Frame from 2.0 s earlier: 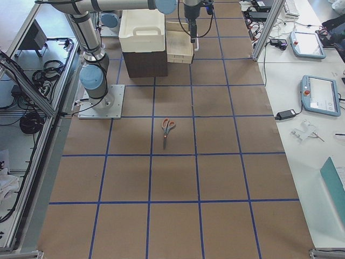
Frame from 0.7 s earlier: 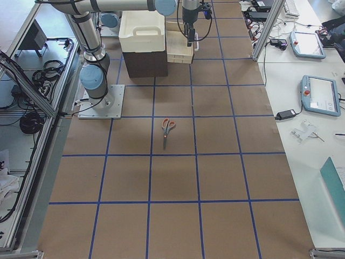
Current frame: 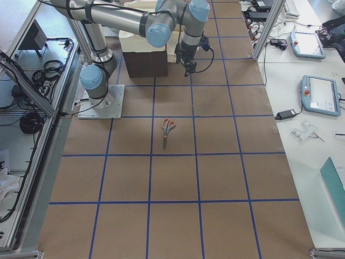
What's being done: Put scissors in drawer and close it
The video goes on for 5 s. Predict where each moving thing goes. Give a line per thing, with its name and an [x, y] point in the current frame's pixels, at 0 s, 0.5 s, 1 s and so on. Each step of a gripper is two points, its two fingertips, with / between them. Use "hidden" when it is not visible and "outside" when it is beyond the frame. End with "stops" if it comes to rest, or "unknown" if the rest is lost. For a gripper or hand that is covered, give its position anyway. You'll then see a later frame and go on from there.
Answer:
orange-handled scissors: [167, 131] [167, 131] [167, 131] [167, 131] [167, 131] [167, 131] [169, 130] [170, 130] [178, 107] [189, 72] [188, 49]
robot's right gripper: [178, 63]/[186, 75] [167, 96]/[179, 106] [158, 120]/[172, 125] [158, 127]/[173, 129] [158, 130]/[172, 132] [160, 133]/[170, 134] [162, 134]/[168, 135] [165, 134]/[169, 135] [176, 120]/[181, 120] [187, 77]/[193, 77] [185, 48]/[190, 48]

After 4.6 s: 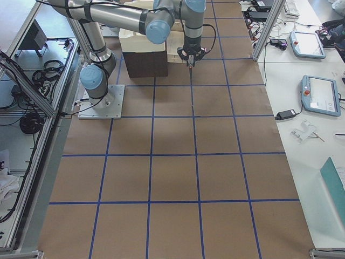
orange-handled scissors: [191, 63] [187, 44] [183, 34] [181, 37] [179, 40] stops
robot's left gripper: outside outside outside outside outside outside outside outside [206, 4]/[206, 11] [213, 18]/[213, 25] [215, 30]/[216, 38]
robot's right gripper: [188, 67]/[193, 67] [184, 43]/[188, 44] [180, 35]/[184, 35] [177, 34]/[181, 35] [175, 35]/[179, 36] [173, 31]/[186, 32] [175, 26]/[190, 29] [178, 22]/[189, 29] [178, 18]/[183, 27] [180, 18]/[181, 28] [180, 20]/[181, 30]

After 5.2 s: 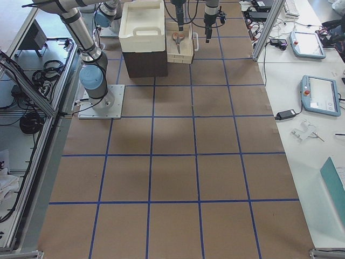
orange-handled scissors: [178, 41] [177, 41] [177, 41] [176, 41] [174, 41] [171, 41] [168, 41] [167, 41] hidden hidden hidden
wooden drawer with white handle: [180, 42] [180, 42] [179, 42] [178, 42] [175, 42] [173, 41] [170, 41] [167, 41] [164, 41] stops
robot's left gripper: [214, 33]/[215, 40] [210, 34]/[211, 42] [206, 34]/[207, 41] [204, 33]/[205, 41] [201, 32]/[202, 39] [198, 30]/[199, 38] [195, 30]/[195, 38] [192, 30]/[193, 38] [189, 29]/[190, 37] [186, 30]/[186, 37] [184, 30]/[184, 38]

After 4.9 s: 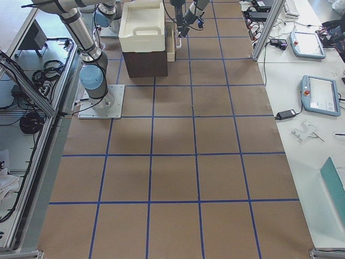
wooden drawer with white handle: [163, 41] [161, 41] [159, 41] [157, 41] [155, 41] stops
robot's left gripper: [184, 30]/[185, 38] [182, 31]/[183, 39] [179, 29]/[179, 37] [176, 29]/[176, 37] [174, 28]/[175, 36] [174, 28]/[174, 36] [173, 28]/[173, 36] [175, 26]/[175, 34] [180, 21]/[180, 29] [190, 6]/[190, 13] outside

